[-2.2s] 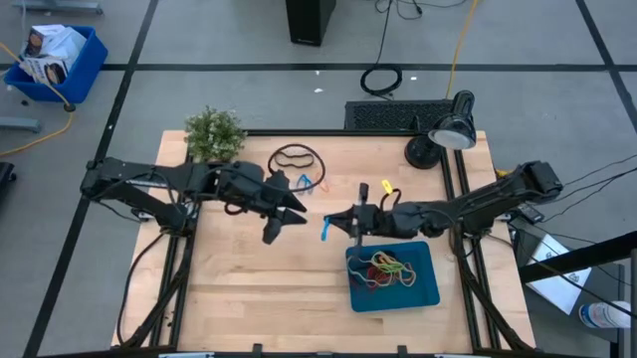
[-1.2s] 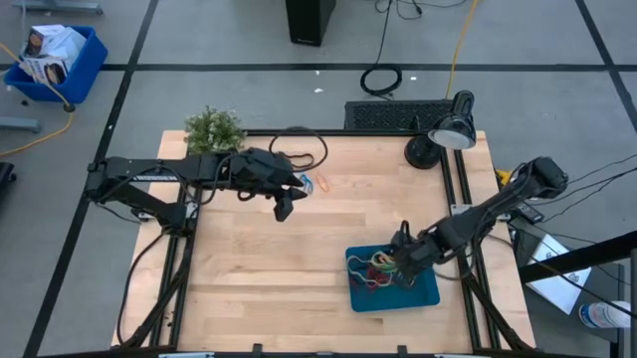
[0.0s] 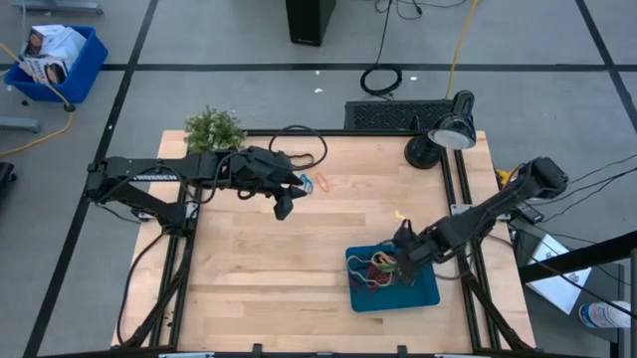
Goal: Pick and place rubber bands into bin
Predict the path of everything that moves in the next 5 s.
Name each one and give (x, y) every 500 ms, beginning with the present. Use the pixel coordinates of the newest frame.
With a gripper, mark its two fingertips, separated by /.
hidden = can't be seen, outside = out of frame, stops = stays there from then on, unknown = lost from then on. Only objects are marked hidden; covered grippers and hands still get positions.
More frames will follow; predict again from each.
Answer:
robot's left gripper: (304, 183)/(307, 193) (303, 181)/(308, 190) (296, 175)/(302, 183) (303, 167)/(308, 175) (302, 179)/(307, 186) (303, 179)/(308, 187) (302, 182)/(308, 189) (301, 188)/(305, 195) (304, 191)/(304, 191) (304, 190)/(304, 191) (311, 187)/(311, 187)
robot's right gripper: (405, 268)/(411, 260) (379, 239)/(384, 231) (373, 231)/(378, 223) (369, 226)/(374, 218) (367, 225)/(372, 218) (366, 221)/(371, 214) (365, 222)/(370, 215) (365, 222)/(370, 215) (365, 222)/(370, 215) (365, 222)/(370, 215) (354, 221)/(356, 211)

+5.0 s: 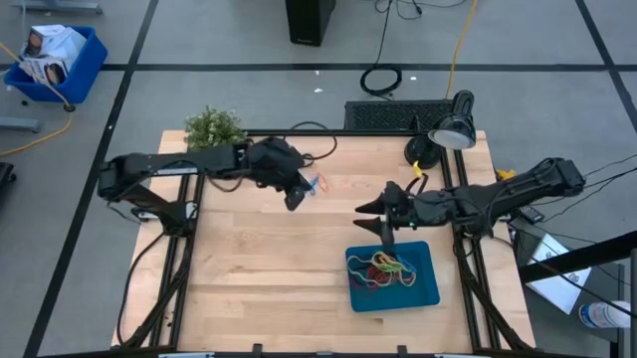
light blue rubber band: (314, 183) (316, 193) (319, 202) (321, 210) (321, 214) (325, 217) (346, 240) (380, 271) (390, 285) stops
robot's left gripper: (311, 187)/(311, 187) (321, 210)/(322, 211) (322, 216)/(322, 216) (322, 216)/(322, 216) (322, 216)/(322, 216) (321, 213)/(322, 220) (313, 195)/(315, 205) (312, 181)/(315, 190) stops
robot's right gripper: (354, 221)/(356, 211) (331, 216)/(334, 203) (327, 214)/(331, 201) (323, 207)/(328, 197) (325, 202)/(326, 202) (326, 203)/(326, 203) (342, 224)/(342, 224) (386, 272)/(386, 272) (414, 286)/(414, 286) (412, 286)/(413, 283) (397, 273)/(401, 267)

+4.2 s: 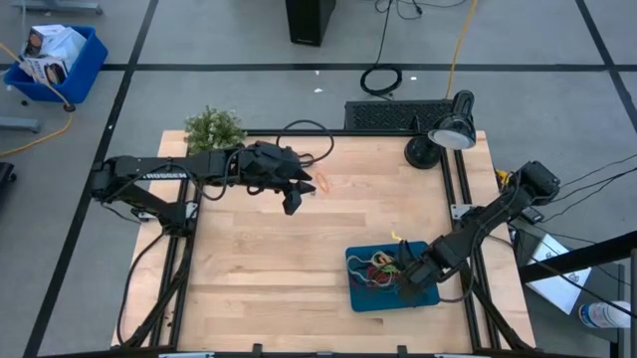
robot's right gripper: (414, 287)/(414, 286) (411, 288)/(414, 282) (381, 257)/(385, 250) (362, 227)/(364, 218) (361, 220)/(364, 212) (360, 221)/(363, 212) (357, 212)/(361, 205) stops

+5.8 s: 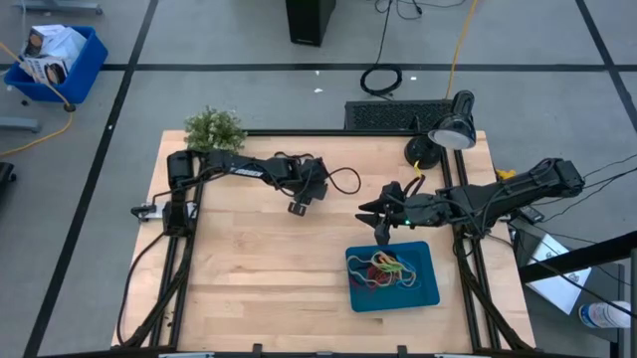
thin blue rubber band: hidden hidden hidden hidden hidden (317, 228) (325, 228) (326, 229) (326, 229) (331, 227) (332, 226)
robot's left gripper: (315, 186)/(311, 195) (310, 191)/(308, 198) (308, 194)/(308, 195) (307, 191)/(307, 191) (317, 188)/(317, 188) (330, 217)/(330, 218) (329, 230)/(329, 231) stops
robot's right gripper: (356, 215)/(358, 208) (355, 215)/(358, 208) (355, 215)/(358, 208) (355, 218)/(358, 211) (353, 223)/(355, 214) (331, 241)/(331, 230) (327, 243)/(327, 220) (324, 238)/(325, 216) (318, 237)/(318, 222) (318, 230)/(318, 228) (318, 229)/(318, 229)

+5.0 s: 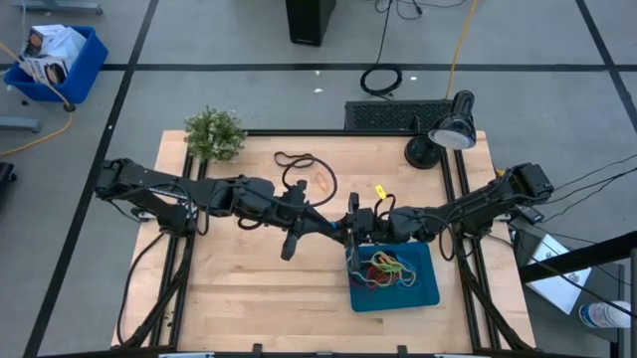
thin blue rubber band: (332, 226) (336, 237) hidden hidden hidden hidden (409, 284) stops
robot's left gripper: (332, 226)/(331, 229) (325, 213)/(324, 225) (319, 202)/(319, 214) (319, 194)/(320, 206) (315, 195)/(315, 207) (314, 190)/(315, 202) (312, 179)/(315, 190) (300, 169)/(305, 178) (289, 152)/(294, 160) (282, 157)/(288, 164) (283, 159)/(288, 167)
robot's right gripper: (318, 229)/(318, 229) (322, 240)/(322, 240) (376, 268)/(376, 268) (388, 273)/(388, 273) (386, 276)/(389, 270) (382, 270)/(387, 260) (367, 248)/(370, 238) (364, 240)/(367, 230) (361, 229)/(365, 220) (360, 227)/(364, 218) (358, 222)/(362, 214)

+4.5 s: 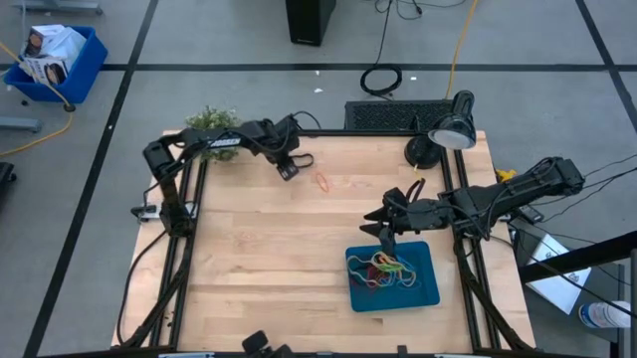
black rubber band: (294, 159) (294, 159) (294, 159) (294, 159) (294, 160) (296, 163) (300, 172) (307, 193) (314, 214) (318, 231) (314, 235)
robot's left gripper: (283, 157)/(288, 165) (283, 160)/(288, 167) (283, 160)/(287, 168) (284, 163)/(286, 167) (285, 170)/(285, 171) (293, 176)/(293, 176) (307, 170)/(308, 170) (322, 205)/(321, 206) (320, 230)/(320, 231) (320, 233)/(319, 234) (318, 237)/(318, 238)
robot's right gripper: (360, 227)/(364, 218) (358, 222)/(362, 213) (358, 221)/(362, 212) (358, 221)/(362, 212) (358, 222)/(362, 213) (359, 230)/(362, 219) (359, 230)/(361, 218) (352, 224)/(354, 212) (335, 227)/(336, 217) (328, 229)/(330, 219) (327, 231)/(330, 215)

